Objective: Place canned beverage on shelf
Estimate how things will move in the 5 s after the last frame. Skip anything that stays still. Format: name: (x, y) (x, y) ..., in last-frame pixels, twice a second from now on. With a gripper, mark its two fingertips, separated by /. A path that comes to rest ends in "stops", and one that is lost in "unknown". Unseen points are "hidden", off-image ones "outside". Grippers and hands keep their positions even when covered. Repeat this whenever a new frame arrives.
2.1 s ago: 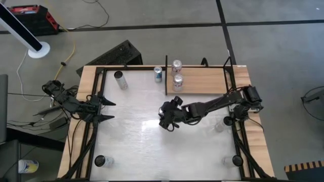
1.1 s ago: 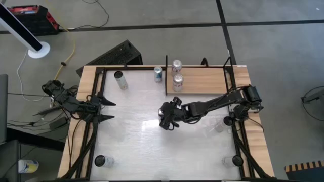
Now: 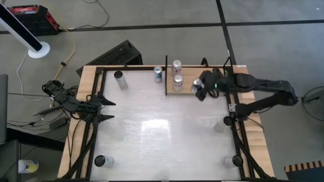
blue and silver can: (196, 86) (193, 71) (193, 66) (191, 67) stops
robot's left gripper: (116, 105)/(115, 116) (116, 105)/(115, 116) (116, 105)/(115, 116) (116, 104)/(115, 116) (116, 104)/(115, 116) (116, 105)/(115, 116) (116, 105)/(115, 116) (116, 105)/(115, 116) (116, 105)/(115, 117) (120, 101)/(121, 113) (134, 82)/(138, 93)
robot's right gripper: (194, 85)/(199, 78) (191, 67)/(196, 61) (190, 63)/(195, 57) (188, 63)/(193, 58) (188, 64)/(192, 59) (188, 65)/(193, 59) (189, 55)/(194, 48) (182, 82)/(184, 72) (184, 126)/(185, 113) (189, 142)/(189, 130) (183, 141)/(185, 129)

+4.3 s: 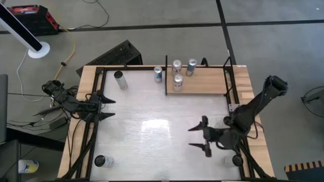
blue and silver can: (158, 74) (158, 74) (158, 74) (158, 74) (158, 74) (158, 74) (157, 74) (157, 73) (157, 78) (156, 101) (160, 128)
robot's left gripper: (116, 103)/(116, 114) (126, 89)/(130, 102) (145, 69)/(150, 78) (159, 63)/(164, 72) (156, 63)/(162, 71) (154, 64)/(160, 72) (154, 64)/(160, 71) (154, 67)/(159, 72) (157, 71)/(160, 75) (157, 92)/(158, 100) (162, 120)/(161, 129)
robot's right gripper: (188, 143)/(188, 130) (185, 141)/(187, 128) (181, 139)/(182, 127) stops

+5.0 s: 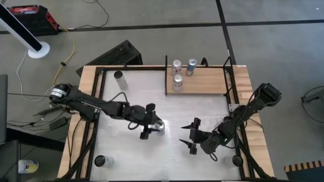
robot's left gripper: (162, 120)/(161, 129) (166, 125)/(164, 134) (166, 127)/(164, 137) (169, 123)/(168, 137) (162, 122)/(164, 136) (165, 123)/(167, 137) (165, 125)/(166, 139) (167, 126)/(168, 139) (165, 127)/(167, 136) (166, 126)/(167, 134) (166, 123)/(166, 131)

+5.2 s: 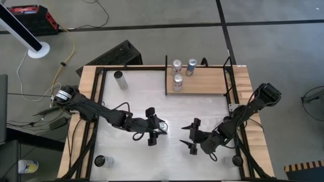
blue and silver can: (163, 127) (174, 114) (184, 100) (195, 86) (194, 84) stops
robot's left gripper: (166, 122)/(166, 130) (167, 116)/(168, 124) (183, 96)/(184, 104) (198, 79)/(199, 86) (199, 75)/(199, 82) (197, 72)/(198, 79) (196, 74)/(197, 81) (196, 75)/(197, 81) (196, 75)/(197, 82) (196, 73)/(198, 81) (189, 66)/(190, 76)
robot's right gripper: (179, 140)/(181, 129) (179, 140)/(181, 128) (191, 129)/(194, 116) (204, 103)/(209, 92) (208, 95)/(213, 85) stops

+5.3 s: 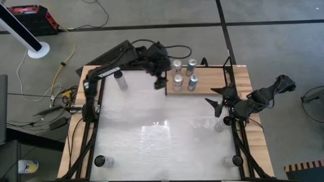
white can with black top: (121, 80) (121, 80) (121, 80) (121, 80) (121, 81) (121, 82) (131, 96) (141, 109) (147, 126) (148, 137) (151, 140)
robot's left gripper: (168, 71)/(169, 80) (137, 82)/(139, 91) (115, 72)/(122, 78) (116, 68)/(123, 72) (119, 72)/(127, 77) (117, 76)/(124, 81) (120, 77)/(125, 82) (135, 92)/(138, 98) (147, 119)/(146, 128) (148, 131)/(145, 140) (148, 130)/(145, 142)
robot's right gripper: (205, 99)/(211, 89) (192, 107)/(198, 98) (184, 109)/(190, 100) (182, 114)/(186, 104) (182, 115)/(186, 105) (182, 115)/(186, 105) (182, 115)/(186, 105) (182, 115)/(186, 105) (178, 127)/(181, 116) (170, 140)/(171, 128) (170, 140)/(171, 128)

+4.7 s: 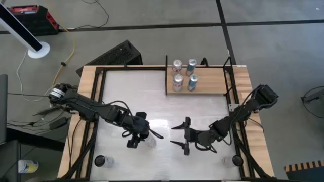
robot's left gripper: (148, 131)/(145, 140) (148, 129)/(145, 142) (142, 122)/(140, 135) (124, 99)/(124, 112) (115, 102)/(113, 114) (112, 100)/(109, 111) stops
robot's right gripper: (170, 141)/(171, 128) (170, 140)/(171, 128) (167, 143)/(167, 130) (160, 146)/(158, 133) (150, 149)/(148, 136) (153, 148)/(150, 135) (152, 148)/(149, 136) (151, 149)/(148, 136) (152, 147)/(149, 135) stops

